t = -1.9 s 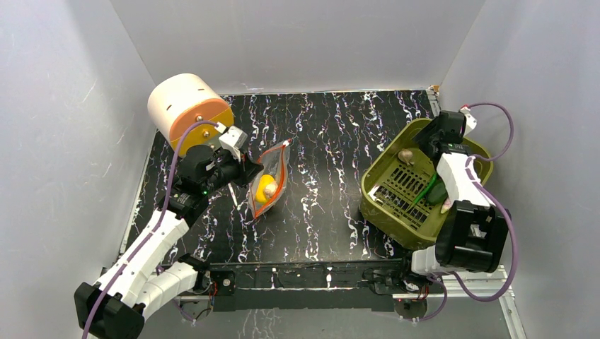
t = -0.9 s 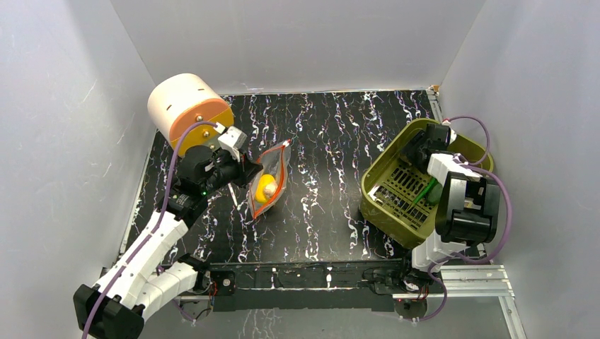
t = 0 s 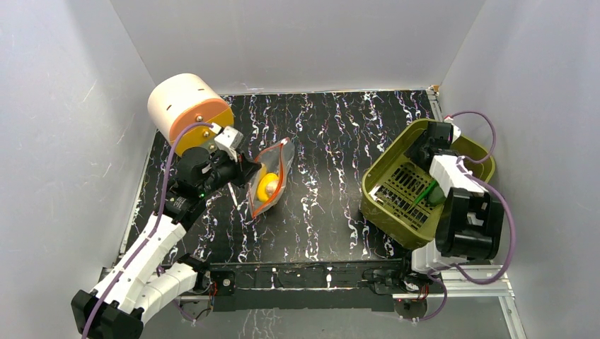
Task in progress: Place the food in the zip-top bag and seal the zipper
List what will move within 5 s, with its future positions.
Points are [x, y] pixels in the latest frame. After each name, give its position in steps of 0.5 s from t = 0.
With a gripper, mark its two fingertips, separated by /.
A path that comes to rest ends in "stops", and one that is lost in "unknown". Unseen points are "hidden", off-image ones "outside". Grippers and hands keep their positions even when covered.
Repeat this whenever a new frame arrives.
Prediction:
clear zip-top bag with orange zipper: [270, 178] [261, 155] [266, 163] [269, 163] [271, 166] [273, 169] [275, 170] [274, 165] [273, 160] [273, 156] [274, 163]
yellow toy fruit: [267, 186] [258, 169] [260, 183] [260, 184] [261, 183] [264, 184] [267, 184] [268, 180] [269, 175] stops
garlic bulb: [271, 187] [263, 169] [266, 178] [270, 180] [272, 182] [274, 185] [275, 185] [274, 181] [274, 177] [273, 174] [275, 180]
garlic bulb: hidden hidden hidden [320, 151] [296, 149] hidden hidden hidden hidden [268, 182] [271, 187]
robot's left gripper: [261, 164]/[261, 164] [251, 143]/[251, 143] [264, 148]/[264, 148] [269, 148]/[269, 148] [274, 151]/[274, 151] [278, 154]/[278, 154] [279, 155]/[279, 155] [276, 151]/[276, 151] [267, 141]/[267, 141] [266, 143]/[266, 143] [266, 151]/[266, 151]
robot's right gripper: [408, 159]/[416, 165] [409, 150]/[418, 156] [378, 141]/[387, 146] [315, 159]/[324, 160] [289, 159]/[296, 158] [281, 161]/[288, 160] [282, 161]/[295, 160] [285, 159]/[298, 157] [298, 151]/[313, 148] [339, 143]/[359, 144] [396, 132]/[415, 139]

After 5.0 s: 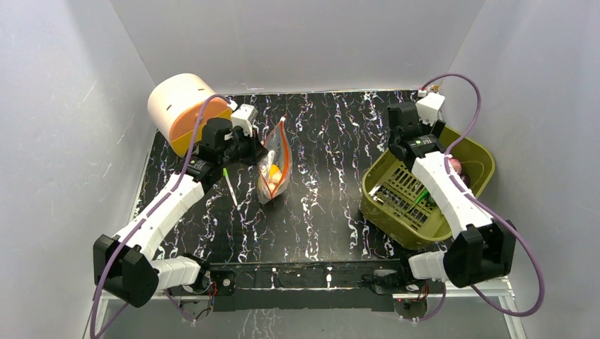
clear zip-top bag with orange zipper: [274, 164] [279, 173] [281, 176] [281, 179] [281, 180] [281, 180] [281, 179] [281, 178] [286, 173] stops
yellow toy fruit: [272, 176] [269, 182] [272, 183] [275, 183] [275, 184] [276, 183] [276, 182] [277, 181] [283, 180] [285, 182] [287, 185]
garlic bulb: [275, 181] [282, 184] [282, 186] [281, 188] [281, 188] [281, 188] [281, 188] [281, 187] [285, 186] [287, 186] [290, 190]
garlic bulb: [271, 187] [275, 195] [274, 197] [273, 199] [273, 199] [273, 199] [271, 199] [272, 198] [279, 196] [282, 196] [284, 199]
red onion: [450, 169] hidden hidden hidden hidden hidden hidden hidden hidden [330, 148] [302, 156]
robot's left gripper: [267, 151]/[267, 151] [277, 163]/[277, 163] [277, 163]/[277, 163] [281, 168]/[281, 168] [281, 168]/[281, 168] [280, 168]/[280, 168] [280, 167]/[280, 167] [281, 166]/[281, 166] [286, 163]/[286, 163] stops
robot's right gripper: [406, 139]/[426, 146] [432, 163]/[449, 173] [434, 164]/[451, 173] [442, 166]/[459, 174] [442, 170]/[456, 177] [446, 164]/[459, 171] [442, 149]/[456, 159] [411, 123]/[428, 133] [367, 138]/[382, 146] [314, 155]/[327, 159] [293, 165]/[305, 169]

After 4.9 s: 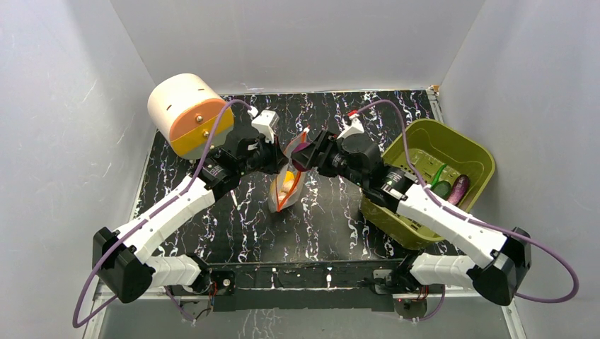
clear zip-top bag with orange zipper: [288, 173] [294, 177] [293, 178] [295, 180] [289, 177] [280, 177] [275, 182] [276, 183] [278, 185] [278, 190] [280, 191]
yellow toy fruit: [286, 184] [288, 189] [284, 188] [287, 195] [286, 193] [280, 188] [274, 186] [275, 186] [277, 188] stops
garlic bulb: [288, 188] [295, 193] [295, 193] [297, 197] [293, 197] [284, 194] [277, 194] [278, 194] [278, 195] stops
garlic bulb: [282, 198] [288, 204] [286, 204] [290, 208] [286, 207] [278, 204] [270, 204] stops
red onion: [302, 155] [301, 160] [304, 169] [297, 177] [289, 172] [282, 165] [281, 166] [283, 165] [286, 166] [291, 171] [293, 173]
robot's left gripper: [288, 160]/[288, 160] [288, 158]/[288, 158] [288, 161]/[288, 161] [286, 163]/[286, 163] [277, 161]/[277, 161] [267, 163]/[267, 163] [267, 171]/[267, 171] [270, 172]/[270, 172] [274, 175]/[274, 175] [275, 176]/[275, 176] [280, 178]/[280, 178]
robot's right gripper: [296, 162]/[308, 165] [296, 164]/[308, 169] [298, 171]/[312, 176] [292, 164]/[310, 168] [298, 162]/[315, 164] [333, 158]/[351, 159] [367, 154]/[382, 158] [398, 164]/[412, 170] [417, 165]/[432, 174] [440, 166]/[455, 179] [435, 175]/[452, 186]

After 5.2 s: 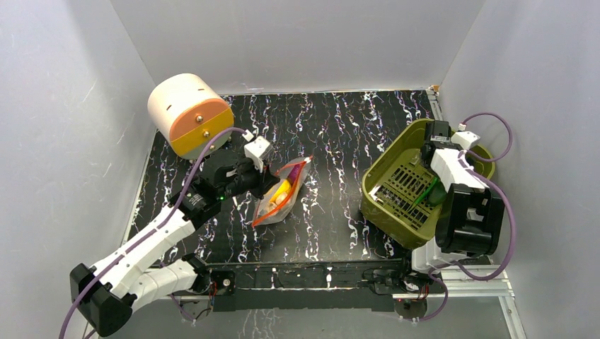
clear zip-top bag with orange zipper: [281, 191] [281, 191] [281, 191] [281, 191] [281, 191] [281, 191] [283, 190] [289, 190] [294, 196] stops
yellow toy fruit: [280, 192] [280, 193] [280, 193] [280, 193] [280, 193] [280, 193] [280, 203] [284, 206] [289, 209] stops
garlic bulb: [281, 199] [282, 199] [282, 199] [282, 199] [282, 199] [282, 199] [285, 208] [292, 214] [294, 215] hidden hidden
garlic bulb: [271, 208] [272, 208] [272, 208] [272, 208] [272, 208] [272, 208] [276, 218] [282, 224] [285, 224] stops
red onion: [293, 174] [293, 178] [292, 178] [292, 178] [292, 178] [292, 178] [288, 183] [297, 185] [303, 189] [308, 192] [308, 194]
long green chili pepper: [427, 188] [427, 189] [428, 187] [424, 181] [419, 171] [414, 160] [387, 124] [346, 122] [308, 137] [289, 163] [296, 206]
robot's left gripper: [280, 179]/[280, 179] [276, 176]/[276, 176] [276, 176]/[276, 176] [275, 176]/[275, 176] [274, 176]/[274, 176] [274, 177]/[274, 177] [277, 180]/[277, 180] [278, 173]/[278, 173] [287, 175]/[287, 175] [293, 178]/[293, 178] [295, 180]/[295, 180]
robot's right gripper: [435, 175]/[452, 186] [428, 178]/[446, 188] [428, 176]/[435, 179] [426, 174]/[428, 175] [421, 163]/[423, 164] [423, 144]/[425, 145] [415, 122]/[418, 123] [380, 102]/[382, 102] [331, 121]/[332, 120] [283, 144]/[284, 141] [291, 170]/[292, 165]

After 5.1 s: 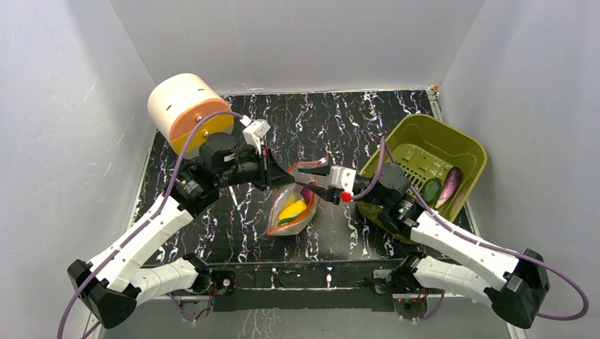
clear zip-top bag with orange zipper: [294, 199] [288, 189] [281, 176] [283, 189] [285, 178] [284, 167] [284, 168] [285, 171] [287, 174] stops
yellow toy fruit: [292, 211] [286, 200] [276, 186] [281, 189] [282, 186] [280, 183] [279, 184] [277, 187] [276, 188] [279, 188] [284, 188]
garlic bulb: [286, 226] hidden [266, 199] [270, 206] [273, 201] [275, 196] [275, 196] stops
red onion: [307, 194] [298, 182] [289, 164] [295, 175] [293, 170] [287, 163] [286, 163] [290, 167] [292, 168] stops
long green chili pepper: [297, 213] [294, 205] [287, 187] [285, 200] [287, 194] [289, 186] [289, 185] [292, 184] [294, 184] [293, 186] [292, 192]
dark green avocado: [430, 192] [430, 192] [430, 192] hidden hidden [430, 192] [430, 192] [430, 192] [430, 192] [431, 184] [430, 169]
robot's left gripper: [294, 179]/[294, 179] [282, 171]/[282, 171] [273, 159]/[273, 159] [275, 175]/[275, 175] [282, 171]/[282, 171] [275, 150]/[275, 150] [276, 152]/[276, 152] [282, 159]/[282, 159] [284, 161]/[284, 161] [283, 161]/[283, 161] [287, 164]/[287, 164]
robot's right gripper: [296, 184]/[297, 177] [304, 156]/[310, 149] [323, 156]/[340, 152] [338, 159]/[363, 157] [379, 149]/[402, 155] [405, 161]/[427, 172] [424, 174]/[448, 185] [421, 181]/[444, 189] [423, 187]/[440, 194] [426, 185]/[439, 190] [431, 156]/[444, 164]

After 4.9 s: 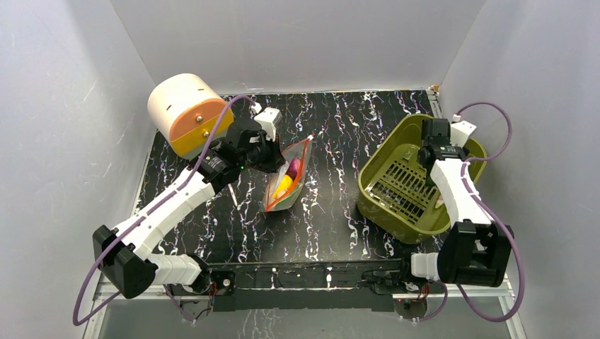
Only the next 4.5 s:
clear zip-top bag with orange zipper: [288, 176] [287, 183] [283, 185] [284, 184] [285, 182] [286, 182] [287, 181] [283, 184] [282, 184] [278, 184]
yellow toy fruit: [283, 187] [284, 191] [279, 195] [282, 195] [284, 195] [285, 196] [285, 196] [272, 200] [268, 201] [265, 201]
garlic bulb: [275, 199] [274, 205] [272, 210] [275, 210] [278, 210] [279, 211] [280, 212] [273, 216] [269, 215] [265, 214]
red onion: [294, 169] [295, 173] [288, 175] [290, 174] [292, 173] hidden hidden hidden [287, 176] [283, 174]
dark green avocado: [431, 173] [426, 155] [420, 146] [390, 140] [358, 142] [328, 154] [299, 166] [290, 174] [288, 187] [283, 188]
robot's left gripper: [284, 161]/[284, 161] [283, 169]/[283, 169] [277, 169]/[277, 169] [278, 166]/[278, 166] [275, 148]/[275, 148] [275, 152]/[275, 152] [277, 160]/[277, 160] [280, 162]/[280, 162] [280, 163]/[280, 163] [276, 167]/[276, 167]
robot's right gripper: [432, 168]/[445, 175] [433, 143]/[446, 151] [416, 134]/[430, 142] [383, 133]/[395, 140] [344, 134]/[354, 138] [290, 157]/[301, 160] [288, 164]/[299, 167] [287, 169]/[299, 172] [287, 170]/[302, 174] [304, 172]/[320, 172]

